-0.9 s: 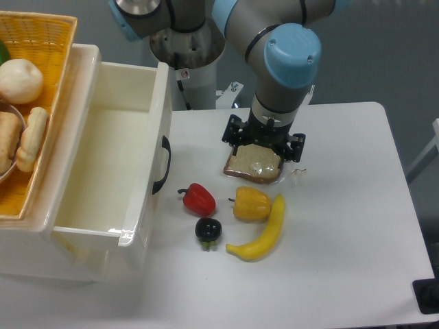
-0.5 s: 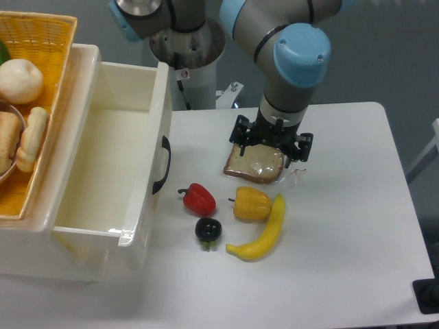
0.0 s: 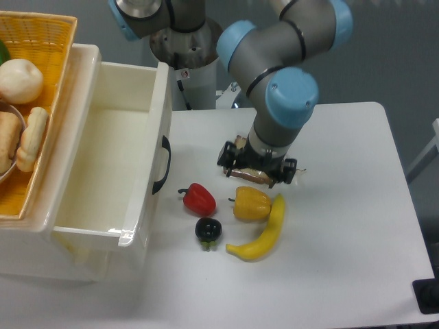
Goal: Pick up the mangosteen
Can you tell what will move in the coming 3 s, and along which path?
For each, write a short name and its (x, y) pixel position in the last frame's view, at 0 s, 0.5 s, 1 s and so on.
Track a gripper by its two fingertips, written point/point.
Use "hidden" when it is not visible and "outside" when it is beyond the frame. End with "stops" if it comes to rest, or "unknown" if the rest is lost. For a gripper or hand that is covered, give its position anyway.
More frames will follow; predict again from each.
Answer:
dark mangosteen: (209, 232) (209, 232) (209, 232) (209, 232) (209, 232) (210, 231) (223, 222)
gripper: (269, 182)/(231, 170) (255, 211)/(217, 206) (241, 224)/(205, 218) (235, 229)/(200, 224) (231, 232)/(197, 227) (220, 231)/(202, 228) (231, 225)/(216, 221)

